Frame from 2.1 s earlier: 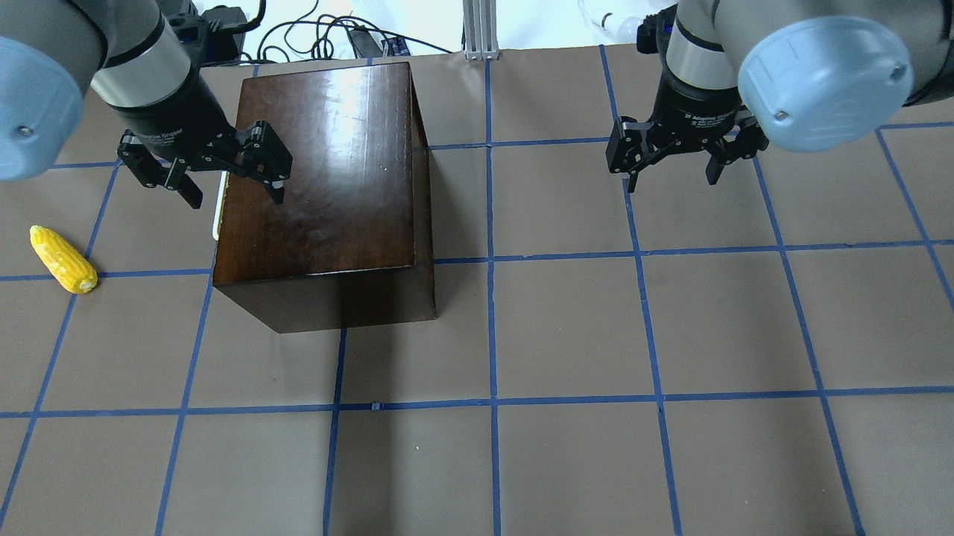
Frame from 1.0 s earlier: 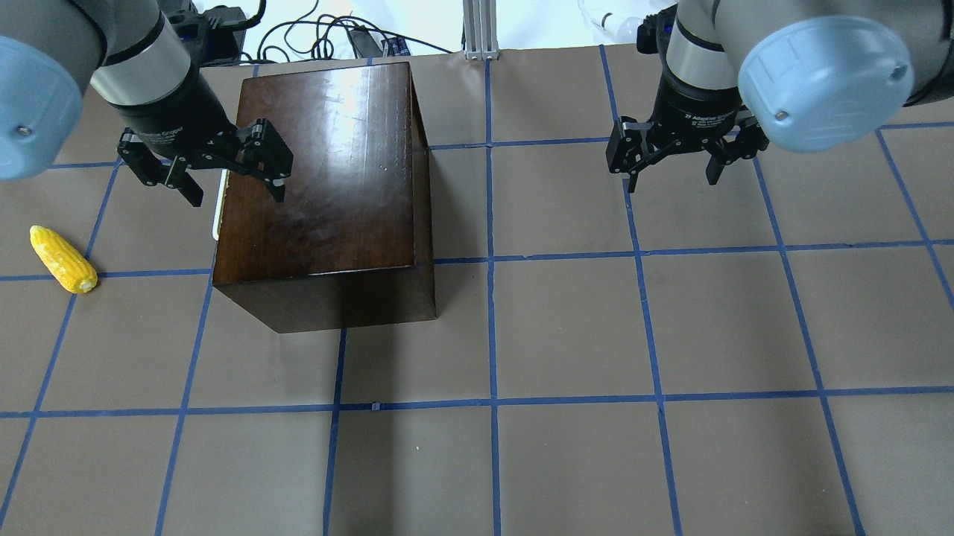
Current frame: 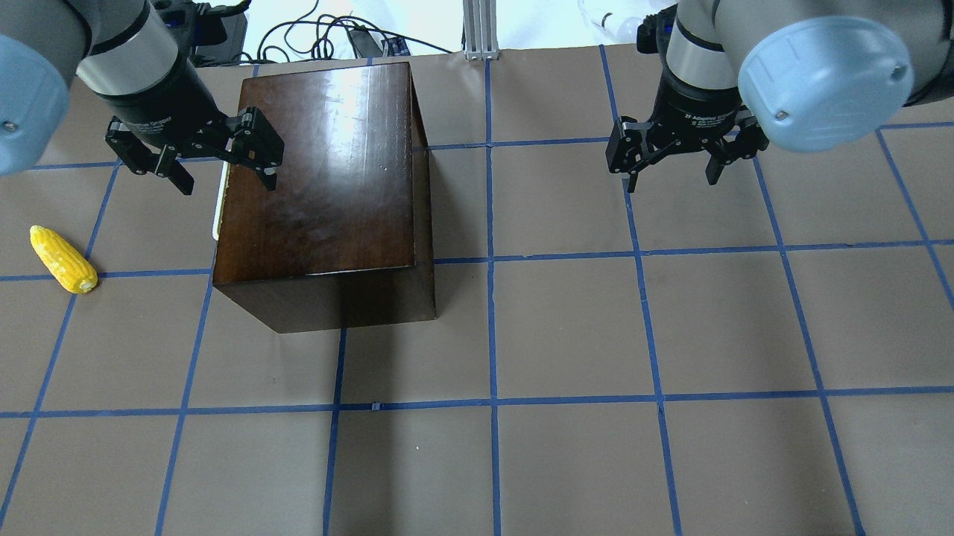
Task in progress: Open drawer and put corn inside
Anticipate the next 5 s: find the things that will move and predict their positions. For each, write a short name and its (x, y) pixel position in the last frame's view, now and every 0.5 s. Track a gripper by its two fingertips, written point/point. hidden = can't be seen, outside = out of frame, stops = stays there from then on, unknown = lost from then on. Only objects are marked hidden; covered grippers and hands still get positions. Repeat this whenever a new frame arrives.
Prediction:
wooden drawer with white handle: (312, 198) (312, 198) (312, 198) (312, 198) (312, 198) (312, 198) (312, 198) (312, 198) (307, 198) (297, 199) (287, 199)
robot's left gripper: (196, 188)/(272, 183) (144, 172)/(216, 161) (81, 180)/(142, 170) (121, 181)/(168, 171) (163, 186)/(200, 173) (183, 195)/(215, 183) (193, 202)/(223, 188) (199, 205)/(228, 191) (206, 212)/(235, 197) (199, 213)/(229, 199) (183, 214)/(215, 202)

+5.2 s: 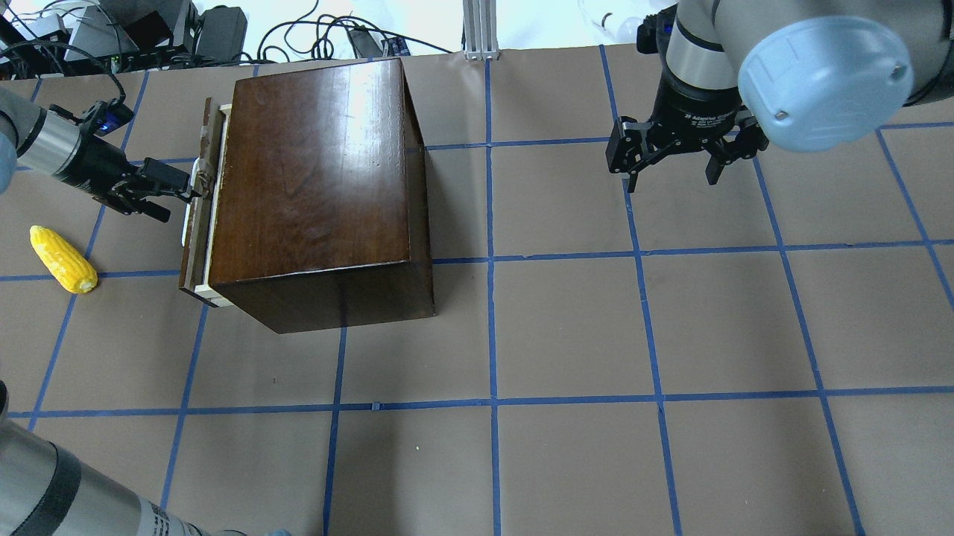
wooden drawer with white handle: (283, 199) (273, 199) (258, 201) (243, 204) (231, 206) (224, 207) stops
robot's left gripper: (173, 216)/(206, 204) (160, 217)/(193, 205) (140, 214)/(176, 205) (121, 217)/(157, 211) (106, 218)/(143, 215) (89, 213)/(128, 211) (25, 232)/(70, 225) (7, 250)/(58, 231) (27, 261)/(75, 236) (47, 274)/(92, 248) (58, 279)/(89, 262)

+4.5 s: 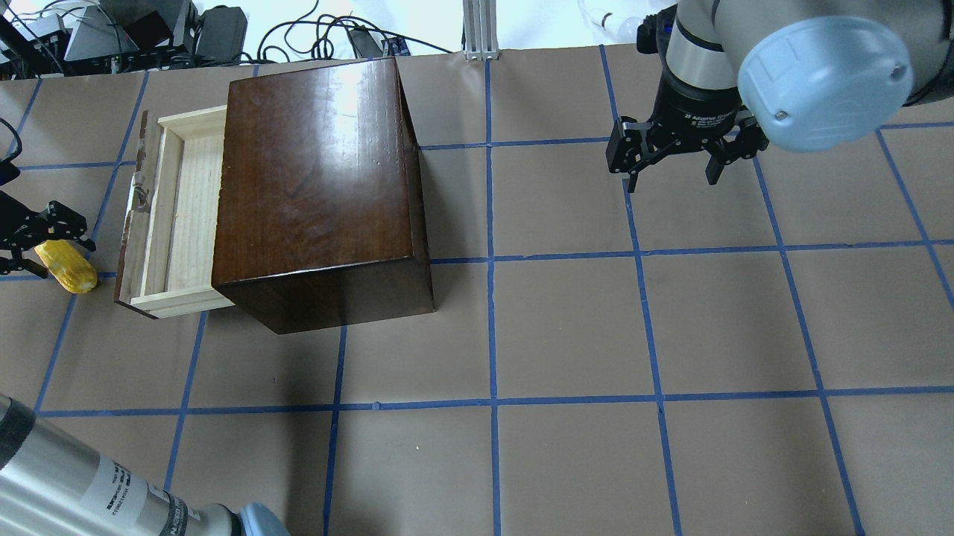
yellow corn cob: (64, 259) (60, 257) (47, 242) (18, 198) (44, 134) (104, 143) (163, 168) (178, 189) stops
robot's left gripper: (46, 273)/(92, 248) (57, 280)/(90, 261) (46, 264)/(69, 253) (10, 208)/(37, 200) (37, 148)/(56, 145) (120, 147)/(138, 146) (158, 189)/(175, 188) (173, 208)/(188, 207) (171, 201)/(198, 200) (146, 171)/(200, 167) (144, 125)/(211, 120)

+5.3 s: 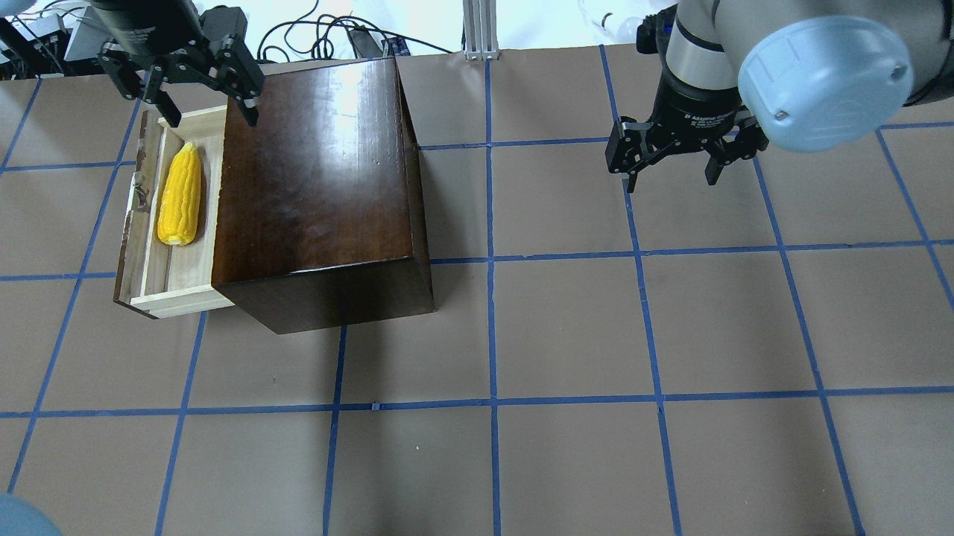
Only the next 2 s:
robot's left gripper: (187, 125)/(258, 124) (240, 163)/(313, 162) (257, 189)/(328, 189) (237, 201)/(308, 200) (232, 204)/(304, 203)

